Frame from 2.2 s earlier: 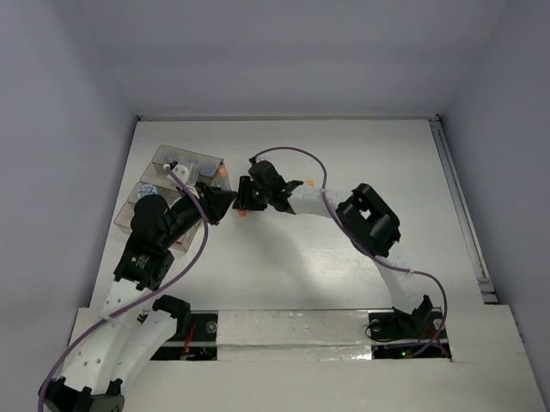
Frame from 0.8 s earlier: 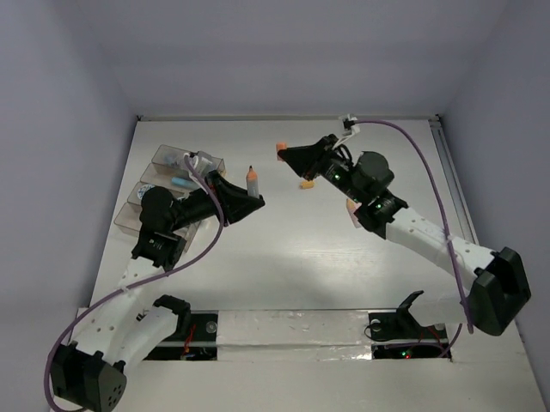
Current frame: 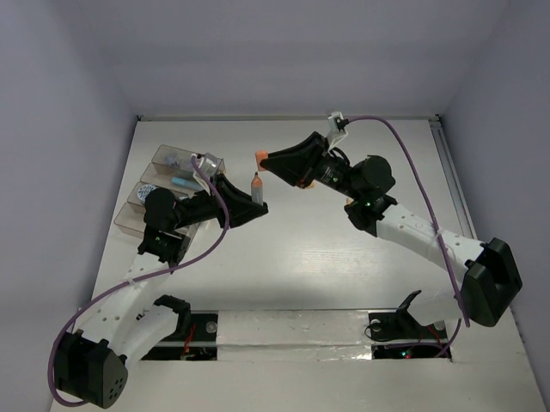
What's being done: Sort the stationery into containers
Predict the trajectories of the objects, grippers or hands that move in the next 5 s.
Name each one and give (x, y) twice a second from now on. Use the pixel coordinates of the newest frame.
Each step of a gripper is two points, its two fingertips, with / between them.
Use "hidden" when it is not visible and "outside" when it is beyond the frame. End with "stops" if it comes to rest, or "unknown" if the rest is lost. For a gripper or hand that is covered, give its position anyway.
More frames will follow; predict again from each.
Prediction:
grey highlighter with orange tip: (257, 190) (257, 190) (255, 187) (255, 187) (259, 187) (265, 186) (267, 177) (246, 157) (188, 156) hidden hidden
orange highlighter cap: (261, 161) (254, 164) (253, 168) (256, 169) (261, 170) (269, 170) (271, 160) (243, 139) (179, 145) (160, 158) hidden
left gripper: (268, 211)/(266, 203) (268, 211)/(266, 203) (266, 209)/(264, 201) (265, 209)/(263, 201) (269, 209)/(267, 201) (274, 209)/(271, 200) (275, 200)/(272, 192) (262, 176)/(257, 169) (205, 165)/(199, 163) (188, 173)/(181, 168) (184, 180)/(177, 176)
right gripper: (260, 163)/(266, 156) (253, 167)/(260, 160) (252, 172)/(258, 164) (254, 173)/(261, 165) (259, 175)/(267, 167) (267, 175)/(274, 167) (269, 181)/(275, 173) (256, 232)/(264, 218) (273, 240)/(288, 227) (278, 245)/(303, 223) (288, 237)/(315, 217)

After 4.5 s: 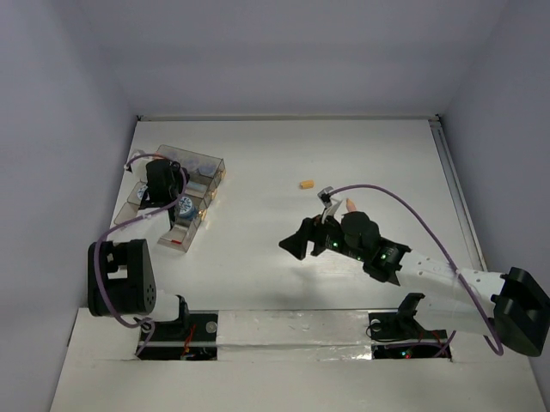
orange highlighter cap: (160, 158) hidden hidden hidden hidden hidden hidden (166, 191) hidden hidden hidden
pale pink highlighter with yellow tip: (353, 213) (353, 213) hidden hidden (353, 213) (353, 213) (353, 213) (306, 199) (266, 192) (252, 193) (249, 193)
left gripper: (188, 173)/(181, 168) (184, 180)/(177, 176) (184, 185)/(172, 180) (193, 156)/(160, 147) (253, 172)/(214, 155) (263, 200)/(237, 185) (264, 208)/(241, 194) (267, 212)/(242, 189) (265, 210)/(238, 183) (259, 205)/(235, 184) (257, 205)/(245, 195)
right gripper: (278, 245)/(303, 223) (288, 237)/(315, 217) (299, 229)/(325, 212) (316, 214)/(337, 197) (343, 209)/(363, 210) (344, 205)/(365, 208) (346, 204)/(358, 205) (299, 189)/(307, 191) (258, 182)/(266, 184) (245, 184)/(253, 186) (257, 174)/(275, 186)

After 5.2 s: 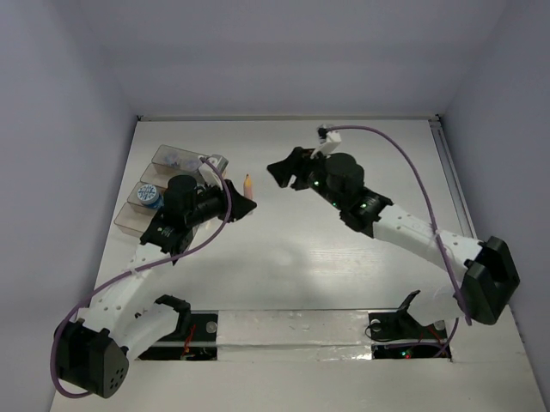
yellow highlighter cap: hidden hidden hidden (307, 184) (306, 183) (299, 174) (283, 156) (254, 159) (244, 165) (241, 167) (240, 171)
right gripper: (267, 167)/(291, 185) (297, 185)/(314, 193) (295, 186)/(312, 190) (296, 183)/(311, 186) (298, 182)/(310, 182) (293, 173)/(302, 174) (279, 152)/(285, 158) (248, 157)/(255, 160) (238, 161)/(245, 165) (235, 165)/(243, 168) (234, 169)/(242, 173)

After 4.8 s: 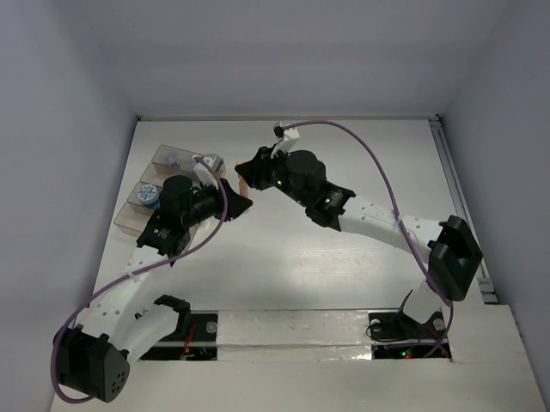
pale pink highlighter with yellow tip: (244, 190) (242, 191) (243, 197) (244, 213) (243, 224) (240, 213) (234, 184) (211, 172) (187, 166) hidden hidden
yellow highlighter cap: (241, 170) (239, 174) (241, 179) (244, 194) (244, 205) (241, 196) (231, 172) (205, 163) (179, 158) hidden hidden
left gripper: (253, 203)/(248, 199) (251, 204)/(247, 200) (251, 209)/(247, 205) (252, 224)/(248, 219) (251, 235)/(247, 230) (248, 225)/(244, 220) (244, 198)/(239, 194) (225, 183)/(220, 179) (194, 176)/(189, 172) (181, 182)/(175, 178) (182, 185)/(173, 181)
right gripper: (235, 167)/(242, 171) (233, 172)/(241, 175) (235, 177)/(243, 180) (238, 192)/(246, 195) (238, 203)/(246, 207) (240, 210)/(256, 219) (264, 209)/(293, 228) (302, 206)/(330, 229) (316, 214)/(340, 236) stops

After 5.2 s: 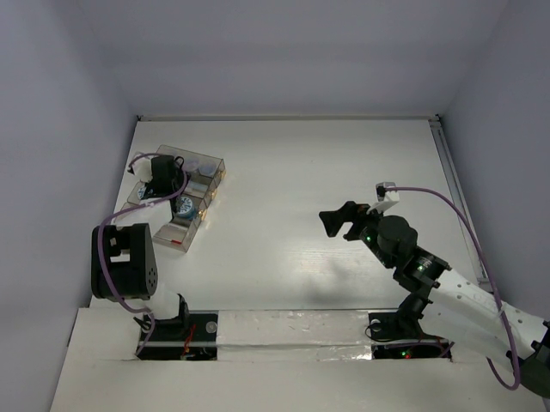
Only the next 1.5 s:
left gripper: (183, 185)/(172, 180) (190, 125)/(154, 113) (192, 153)/(159, 148) (198, 170)/(166, 167)
right gripper: (319, 214)/(344, 237) (326, 214)/(350, 239) (354, 197)/(382, 204) (372, 187)/(402, 189)

